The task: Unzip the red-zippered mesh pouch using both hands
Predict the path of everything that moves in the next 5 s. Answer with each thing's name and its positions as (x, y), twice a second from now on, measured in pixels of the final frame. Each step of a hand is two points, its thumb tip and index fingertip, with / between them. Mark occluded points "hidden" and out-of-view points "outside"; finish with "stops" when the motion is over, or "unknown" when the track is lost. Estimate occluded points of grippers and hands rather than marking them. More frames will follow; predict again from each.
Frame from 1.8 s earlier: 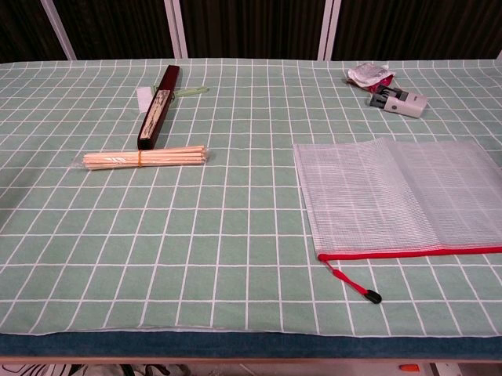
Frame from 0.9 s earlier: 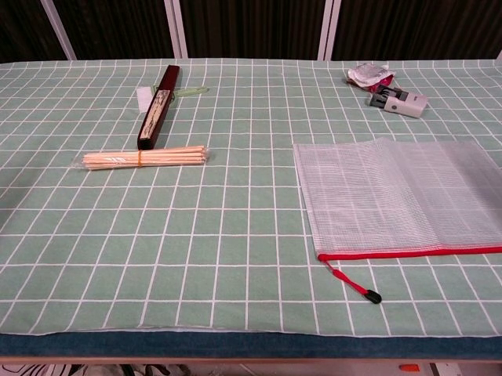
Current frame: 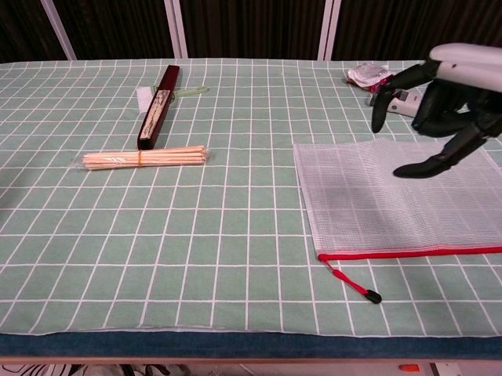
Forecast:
right robot hand: (396, 172)/(376, 129) (339, 243)/(324, 205) (334, 271)/(324, 236) (337, 284)/(331, 252) (338, 286)/(335, 258) (350, 284)/(347, 259) (354, 289)/(354, 267) (356, 286)/(355, 271) (356, 280)/(355, 272) (357, 266)/(355, 259) (350, 214)/(349, 207)

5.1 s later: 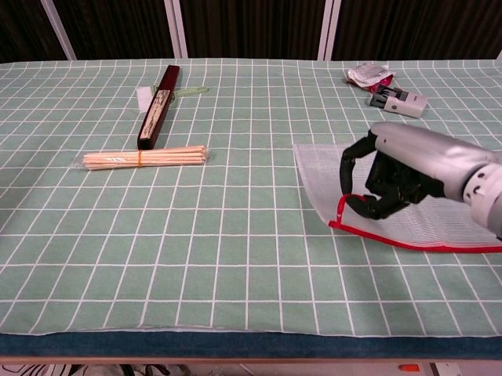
red-zippered mesh pouch: (413, 195) (420, 176) (405, 171) (398, 169) (398, 168) (398, 167) (398, 167) (398, 168) (389, 157) (372, 136) (356, 115)
left robot hand: outside outside (111, 40)/(141, 3) (207, 71)/(243, 42) (253, 89)/(280, 63) (279, 92)/(300, 70) (298, 88)/(310, 74) (301, 81)/(306, 74) (304, 63)/(310, 55) (310, 36)/(315, 26) (316, 11)/(320, 6)
right robot hand: (348, 200)/(347, 193) (320, 105)/(318, 97) (302, 60)/(300, 52) (302, 53)/(300, 45) (316, 45)/(315, 38) (323, 41)/(323, 34) (328, 39)/(328, 32) (330, 38)/(330, 30) (340, 40)/(340, 32) (348, 46)/(349, 36) (354, 53)/(356, 42)

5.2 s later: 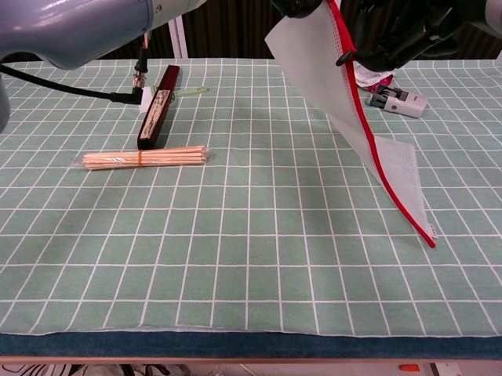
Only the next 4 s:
red-zippered mesh pouch: (350, 107) (336, 80) (323, 57) (307, 41) (291, 30) (285, 45) (281, 102) (296, 136) (299, 143)
right robot hand: (355, 56)/(358, 45) (362, 63)/(364, 53) (388, 68)/(390, 59) (427, 63)/(428, 55) (462, 56)/(463, 47) (477, 51)/(479, 42) (484, 57)/(487, 47) (496, 87)/(500, 70) outside

